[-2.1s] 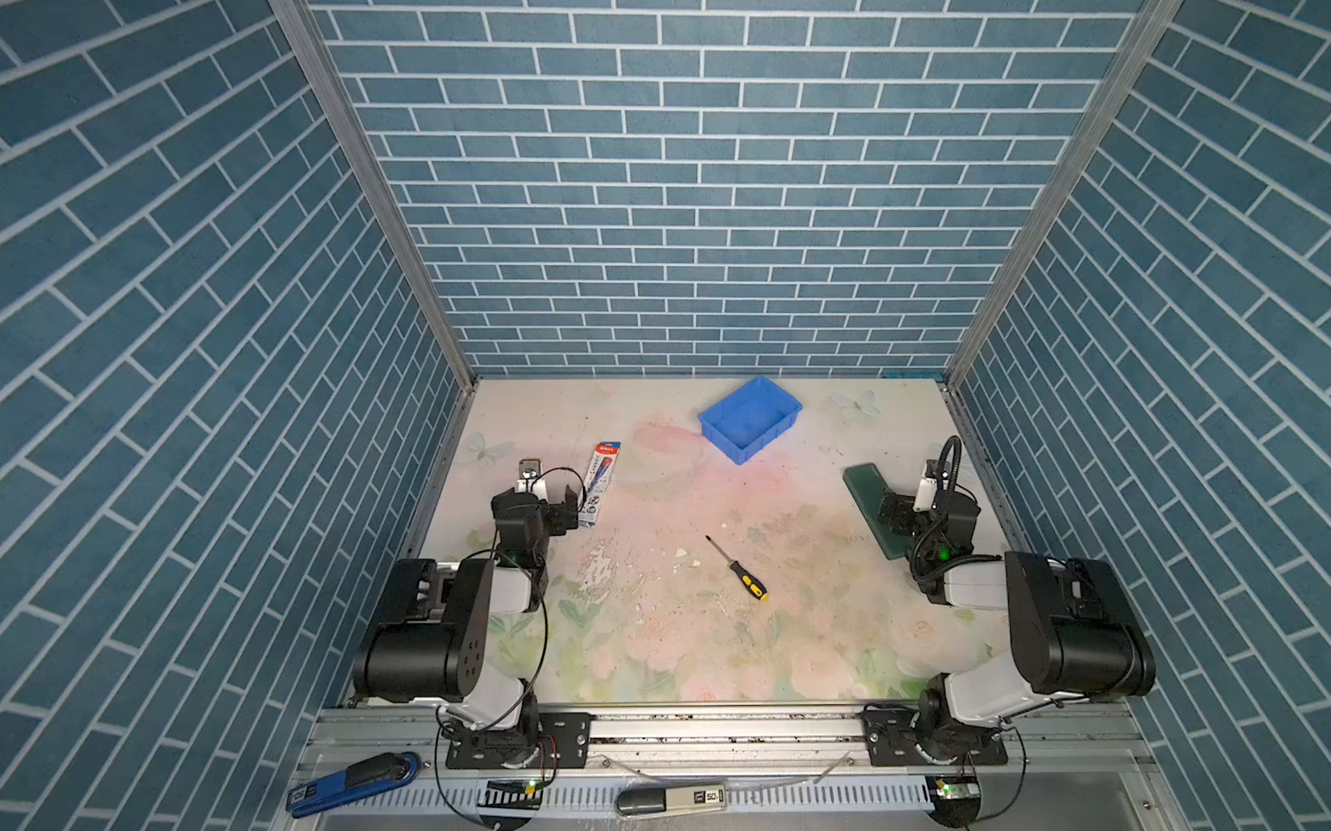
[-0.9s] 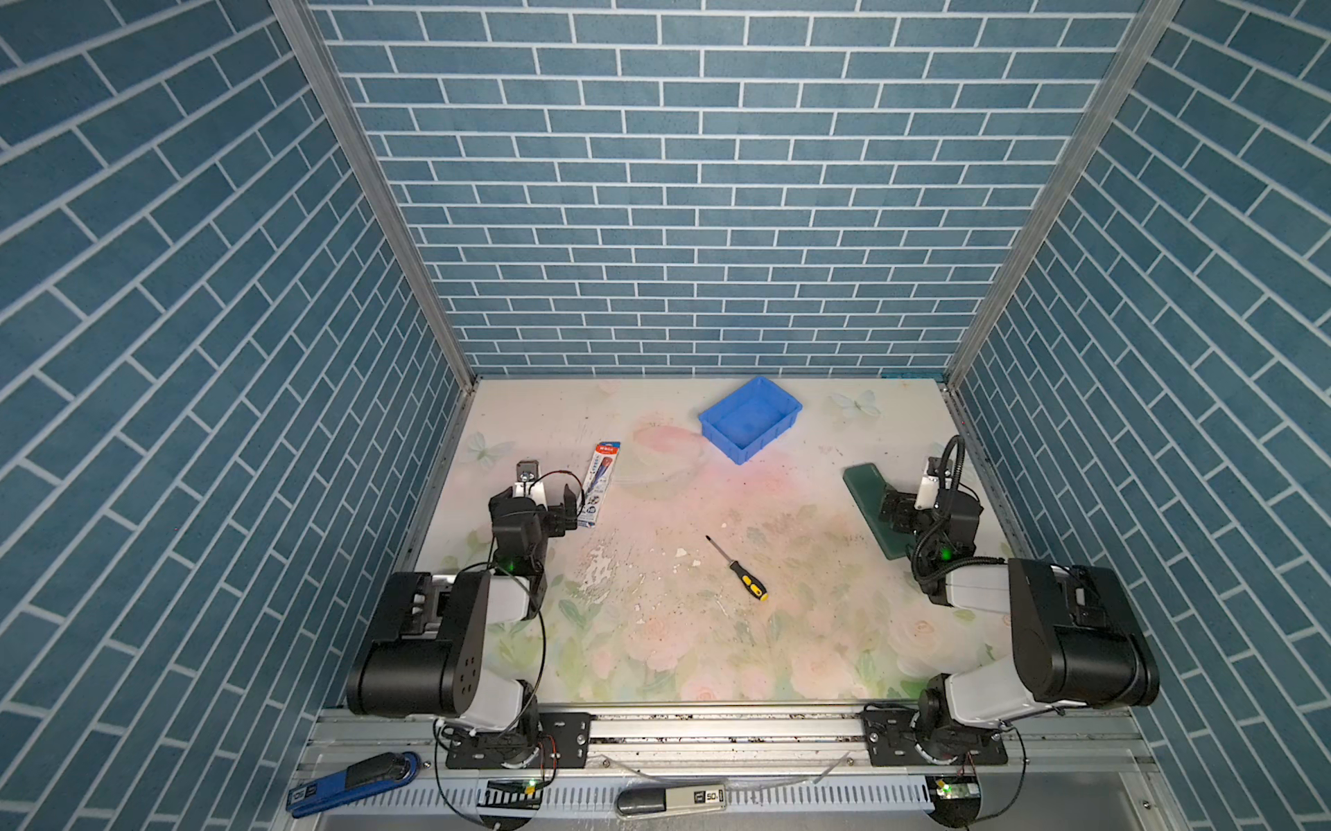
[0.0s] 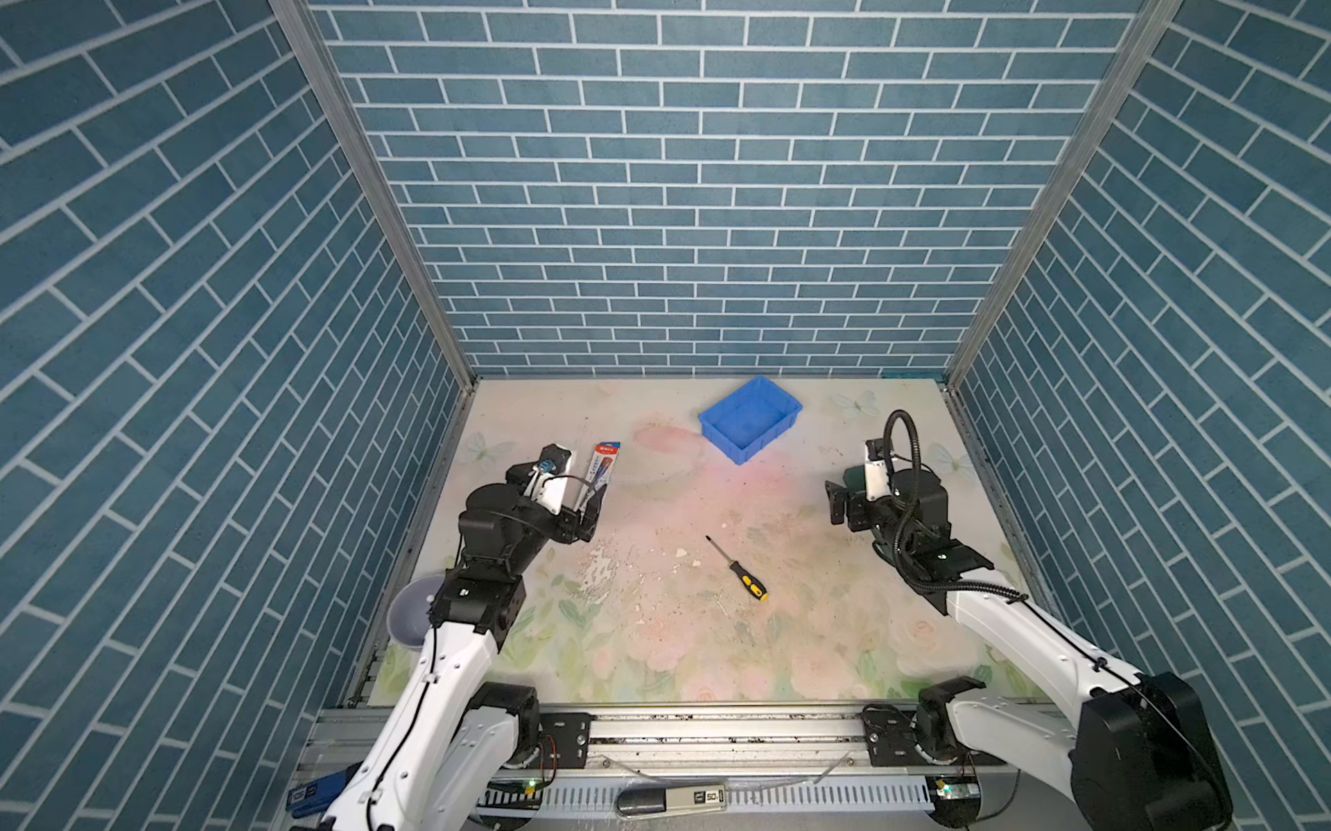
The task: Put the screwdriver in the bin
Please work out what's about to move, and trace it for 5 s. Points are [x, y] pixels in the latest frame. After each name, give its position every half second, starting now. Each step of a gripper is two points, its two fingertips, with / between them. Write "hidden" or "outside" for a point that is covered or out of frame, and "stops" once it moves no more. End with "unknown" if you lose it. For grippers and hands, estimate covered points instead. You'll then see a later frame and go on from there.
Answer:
black and yellow screwdriver: [740, 571] [740, 571] [740, 571] [740, 571] [740, 571] [740, 569] [744, 561] [752, 512] [772, 455] [787, 418] [779, 417]
left gripper: [547, 467]/[603, 486] [598, 518]/[635, 558] [604, 539]/[641, 580] [608, 547]/[643, 589] [613, 548]/[645, 592] [615, 548]/[647, 594] [621, 554]/[647, 602] [651, 549]/[670, 597] [672, 518]/[693, 562] [682, 488]/[710, 528] [680, 473]/[713, 510]
right gripper: [826, 482]/[884, 476] [770, 517]/[819, 500] [742, 562]/[780, 543] [737, 579]/[768, 563] [738, 583]/[760, 571] [742, 584]/[755, 575] [746, 576]/[759, 568] [752, 531]/[765, 524] [768, 472]/[780, 469] [777, 435]/[790, 434] [768, 417]/[779, 422]

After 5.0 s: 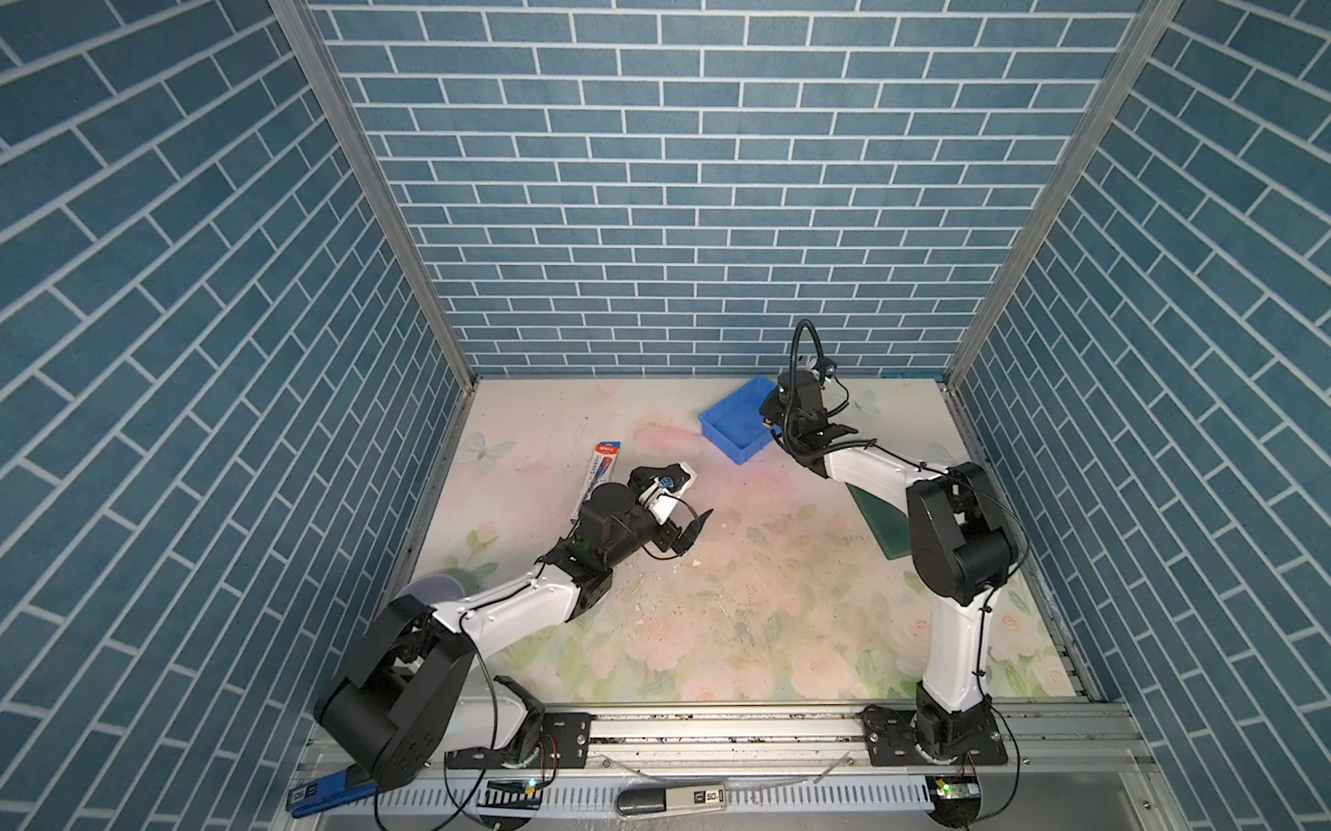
black and yellow screwdriver: [778, 418] [759, 414] [750, 416] [747, 421] stops
left gripper: [680, 472]/[713, 509] [678, 468]/[713, 506] [678, 468]/[711, 505] [675, 470]/[709, 506] [663, 468]/[700, 501] [618, 459]/[663, 484] [553, 472]/[609, 484] [538, 483]/[597, 489] [522, 494]/[584, 494] [514, 486]/[576, 484] [514, 486]/[576, 484]
right gripper: [767, 415]/[778, 422] [750, 417]/[760, 423] [742, 420]/[753, 427] [738, 415]/[756, 428] [743, 397]/[779, 418] [780, 399]/[826, 411] [834, 459]/[888, 463] [862, 478]/[918, 482] [890, 497]/[948, 501] stops

